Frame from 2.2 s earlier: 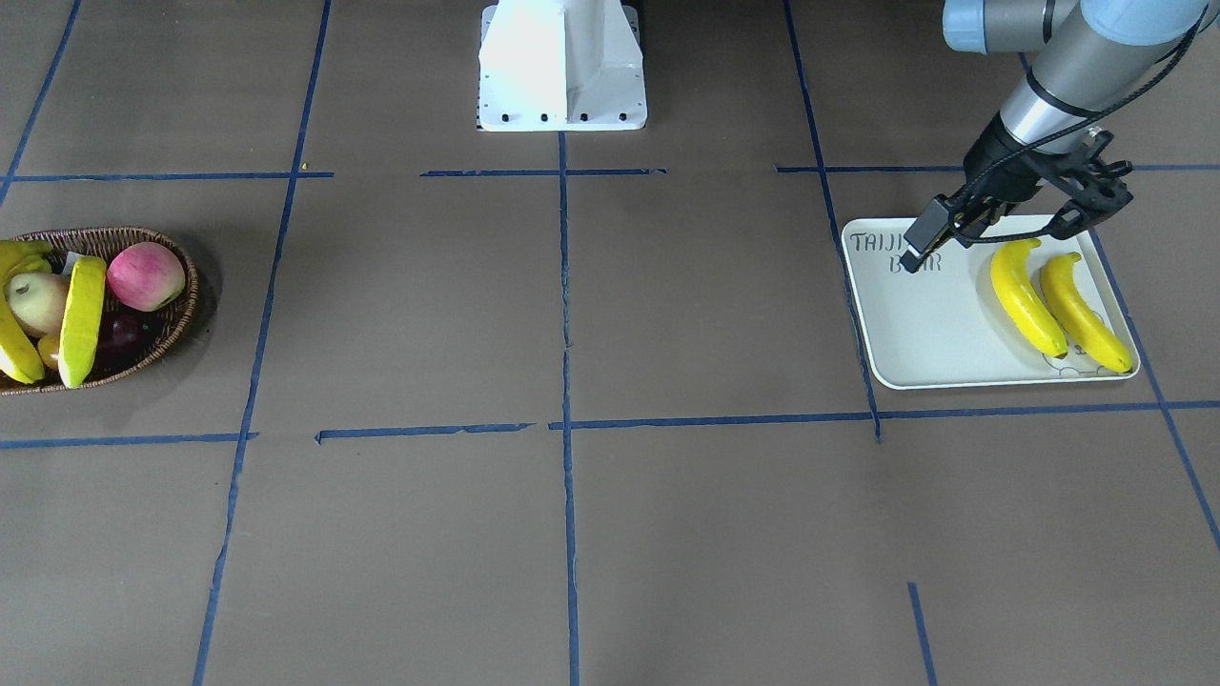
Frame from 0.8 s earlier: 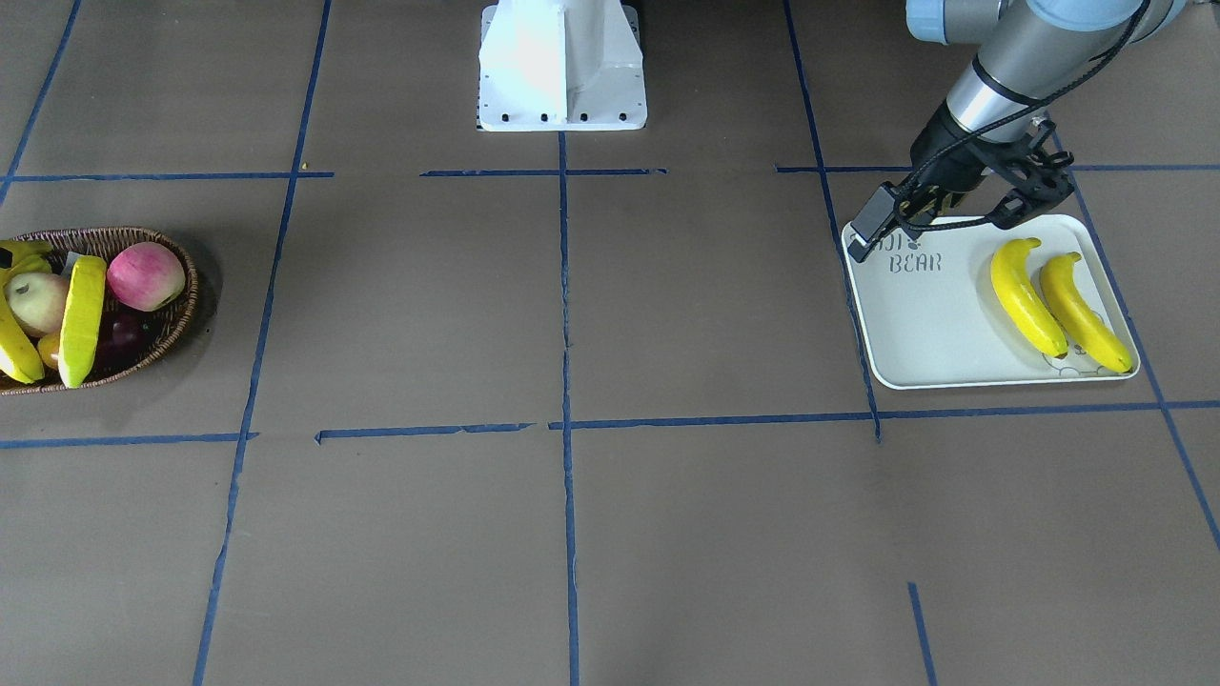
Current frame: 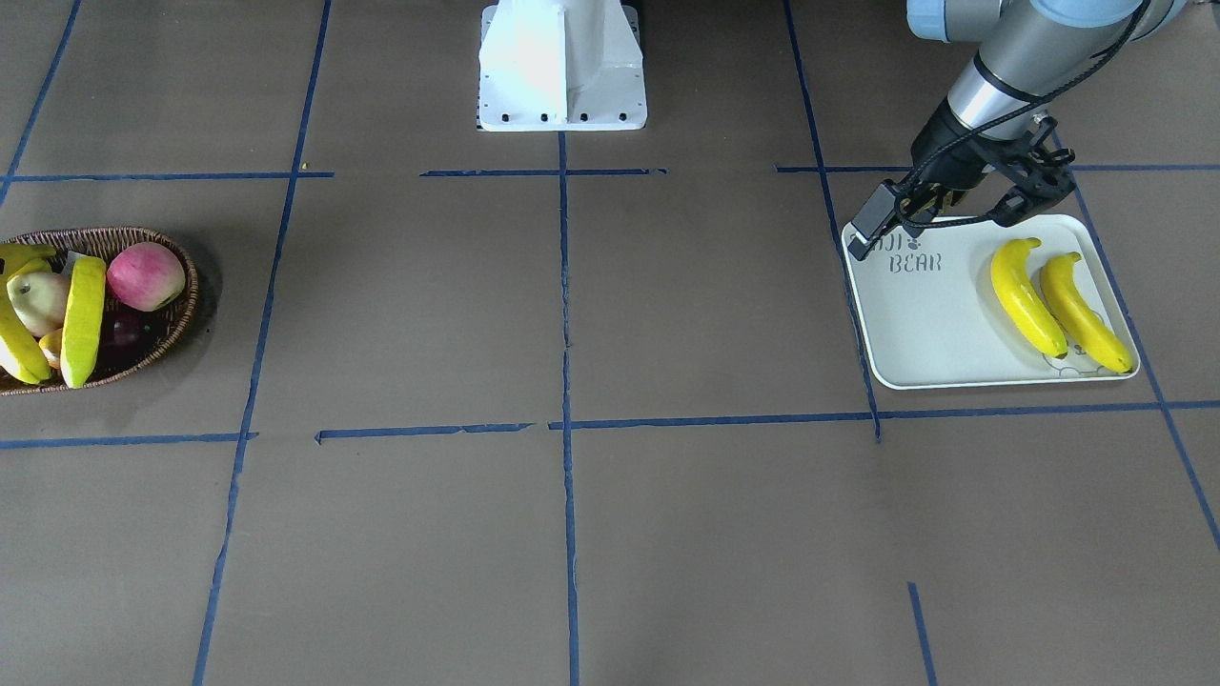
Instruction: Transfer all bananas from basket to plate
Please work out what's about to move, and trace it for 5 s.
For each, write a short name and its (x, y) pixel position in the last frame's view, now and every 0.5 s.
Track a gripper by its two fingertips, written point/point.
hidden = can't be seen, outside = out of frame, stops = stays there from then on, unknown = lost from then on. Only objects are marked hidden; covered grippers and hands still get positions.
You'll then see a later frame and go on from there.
yellow banana: (15, 322) hidden hidden (202, 309) (395, 252) (507, 216) (532, 204) (541, 200) (544, 200) (547, 200) (626, 225)
robot's left gripper: (905, 236)/(855, 256) (905, 239)/(854, 260) (897, 239)/(847, 258) (837, 232)/(783, 244) (752, 203)/(702, 200) (656, 206)/(599, 198) (595, 212)/(535, 206) (570, 217)/(509, 213) (541, 215)/(511, 212) (537, 215)/(516, 213) (574, 243)/(553, 244)
robot's right gripper: outside outside outside (183, 252)/(154, 265) (427, 197)/(398, 212) (515, 154)/(487, 171) (526, 147)/(499, 163) (530, 144)/(503, 160) (532, 142)/(505, 159) (542, 126)/(494, 157) (542, 102)/(478, 146)

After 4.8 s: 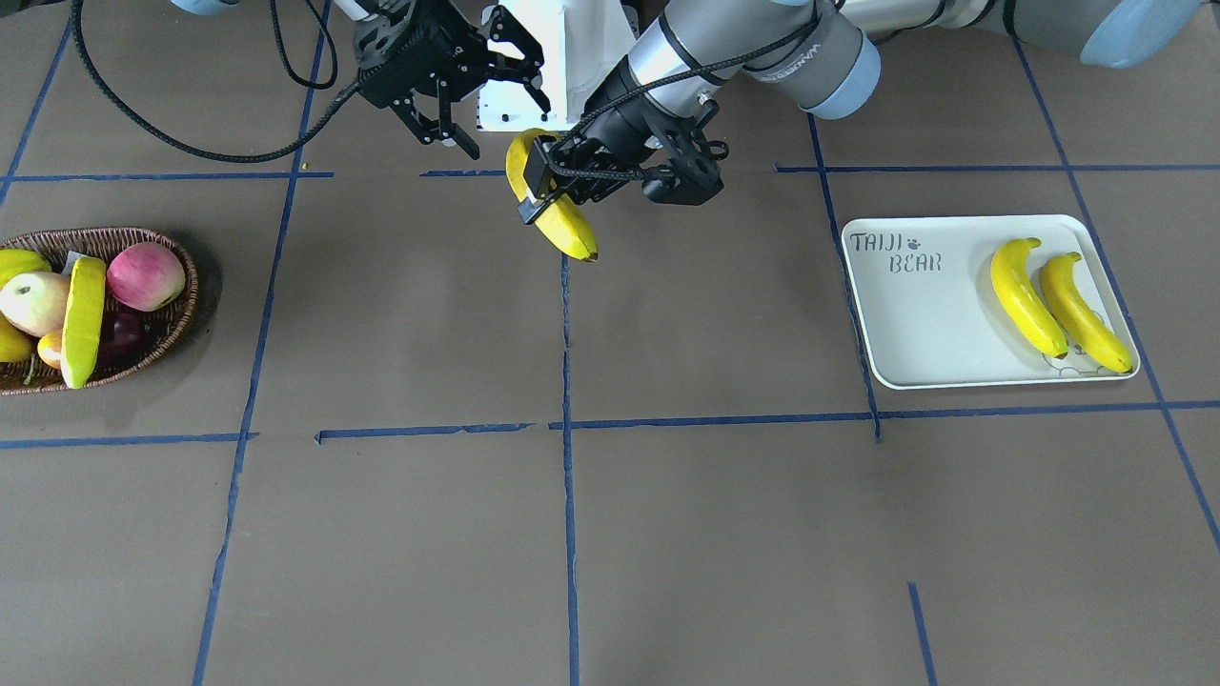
yellow banana: (549, 200) (706, 250) (850, 276) (961, 286) (971, 294) (981, 303) (989, 311) stops
robot's left gripper: (543, 220)/(522, 219) (664, 275)/(645, 279) (877, 303)/(861, 309) (965, 308)/(949, 315) (992, 320)/(975, 327) (1009, 328)/(983, 340) (1011, 318)/(960, 339) (968, 271)/(913, 285) (954, 250)/(899, 263) (947, 249)/(892, 261) (943, 248)/(888, 259)
robot's right gripper: (545, 109)/(481, 153) (537, 94)/(472, 140) (502, 102)/(431, 140) (487, 114)/(414, 147) (479, 106)/(406, 140) (476, 106)/(403, 140) (437, 119)/(363, 149) (293, 166)/(216, 184) (183, 230)/(100, 236) (138, 264)/(50, 258) (127, 293)/(42, 278)

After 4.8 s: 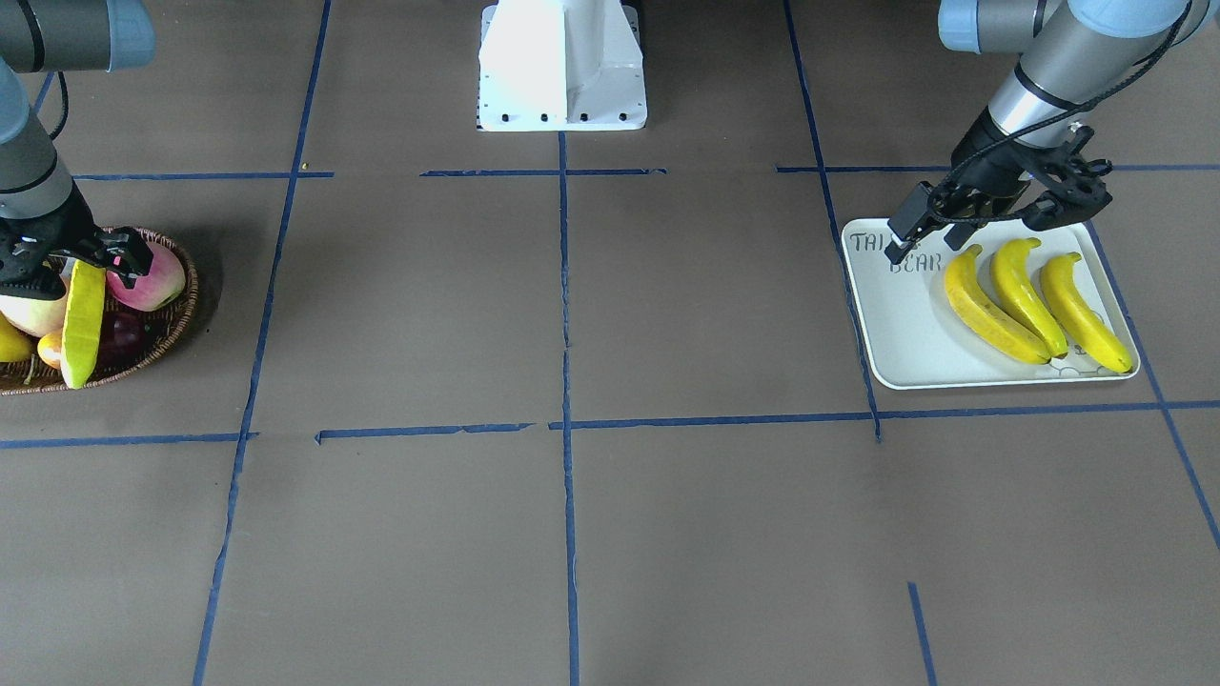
bright greenish-yellow banana: (82, 320) (82, 320) (82, 320) (82, 320) hidden hidden hidden hidden (311, 173) (472, 149) (528, 124)
robot's left gripper: (946, 248)/(891, 260) (941, 246)/(885, 256) (935, 244)/(881, 255) (934, 245)/(880, 256) (931, 245)/(876, 256) (928, 245)/(873, 255) (922, 245)/(867, 254) (859, 231)/(807, 238) (768, 194)/(719, 195) (727, 177)/(675, 166) (652, 154)/(594, 129)
robot's right gripper: (130, 280)/(43, 270) (123, 299)/(39, 282) (116, 309)/(34, 291) (109, 309)/(48, 297) (86, 300)/(51, 294) outside (68, 211)/(30, 220) (187, 156)/(156, 173) (332, 148)/(307, 168) (484, 115)/(464, 136) (539, 90)/(519, 111)

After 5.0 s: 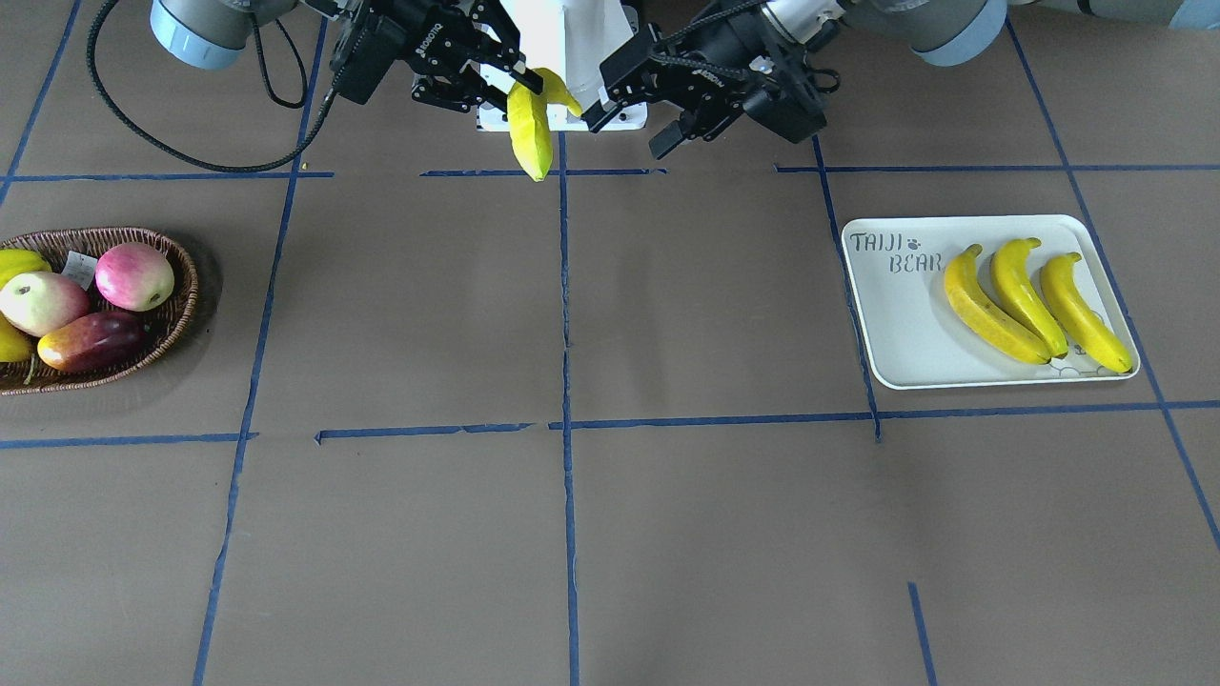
bright greenish-yellow banana: (532, 122) (537, 121) (542, 120) (546, 121) (546, 124) (574, 140) (681, 200) (789, 259) (865, 297) (901, 308) (930, 316)
robot's left gripper: (648, 152)/(589, 126) (587, 136)/(524, 106) (563, 136)/(500, 107) (547, 136)/(503, 119) (535, 136)/(512, 129) (551, 155)/(529, 148) (626, 241)/(606, 241) (796, 314)/(777, 322) (916, 325)/(898, 336) (947, 323)/(930, 335) (964, 323)/(927, 349)
robot's right gripper: (540, 89)/(521, 111) (552, 85)/(532, 107) (553, 83)/(534, 105) (554, 81)/(534, 103) (561, 63)/(528, 100) (558, 45)/(512, 100) (519, 28)/(475, 84) (451, 63)/(403, 116) (289, 175)/(223, 212) (142, 257)/(69, 286) (8, 306)/outside

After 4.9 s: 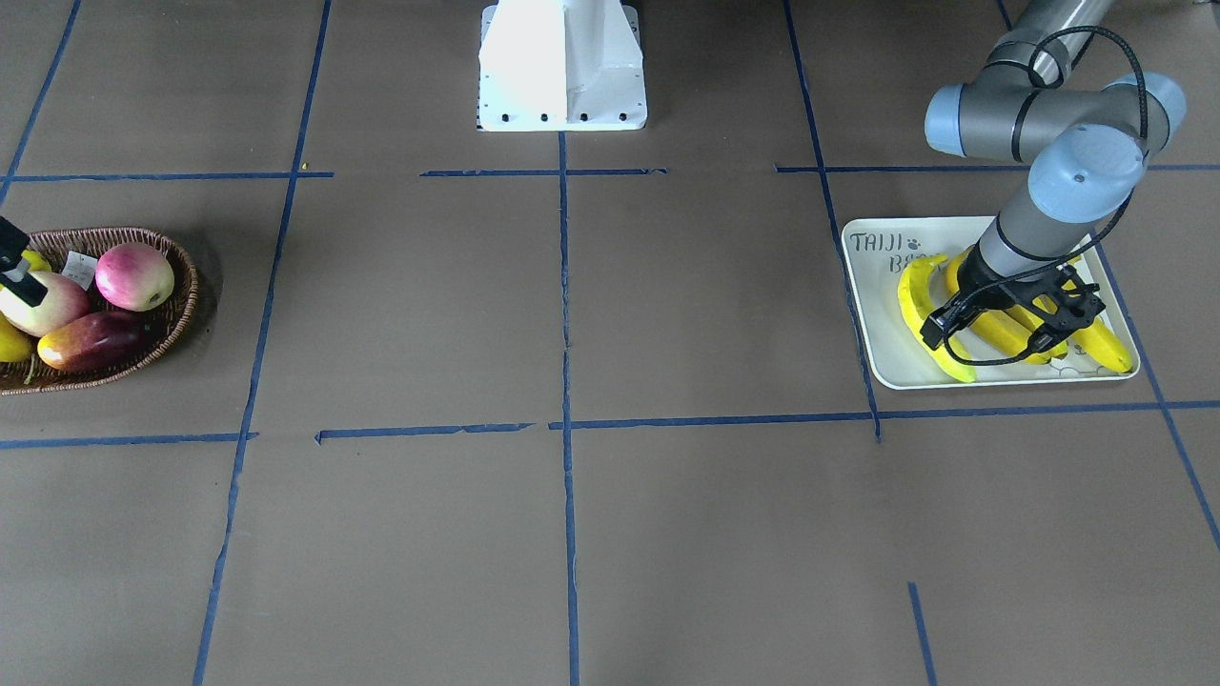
robot's left gripper: (956, 325)/(929, 344) (973, 318)/(922, 349) (1041, 320)/(977, 338) (1216, 300)/(1142, 305) outside outside stops
robot's right gripper: (41, 299)/outside outside outside outside outside outside outside outside outside outside outside

